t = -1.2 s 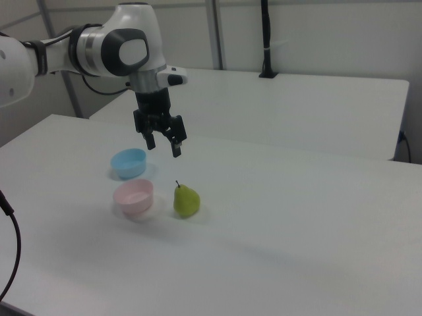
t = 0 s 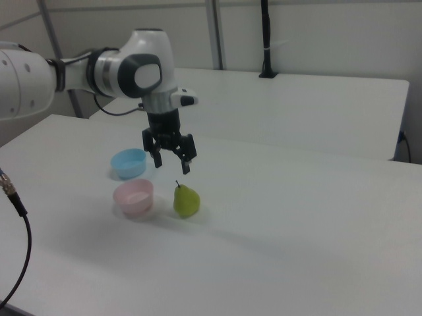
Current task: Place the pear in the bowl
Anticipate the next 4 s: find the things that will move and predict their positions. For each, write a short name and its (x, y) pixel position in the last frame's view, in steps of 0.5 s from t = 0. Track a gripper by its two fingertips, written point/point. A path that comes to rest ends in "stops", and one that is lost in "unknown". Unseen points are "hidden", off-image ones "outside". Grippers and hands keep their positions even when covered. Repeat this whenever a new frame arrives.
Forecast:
green pear: (187, 201) (187, 201) (187, 201) (174, 185) (158, 165) (144, 153) (134, 176) (133, 186) (135, 191)
gripper: (186, 173)/(161, 167) (193, 196)/(169, 192) (197, 205)/(174, 201) (196, 197)/(179, 194) (186, 156)/(168, 153) (145, 155)/(127, 153) (138, 178)/(120, 176) (142, 188)/(119, 186) (143, 173)/(119, 171)

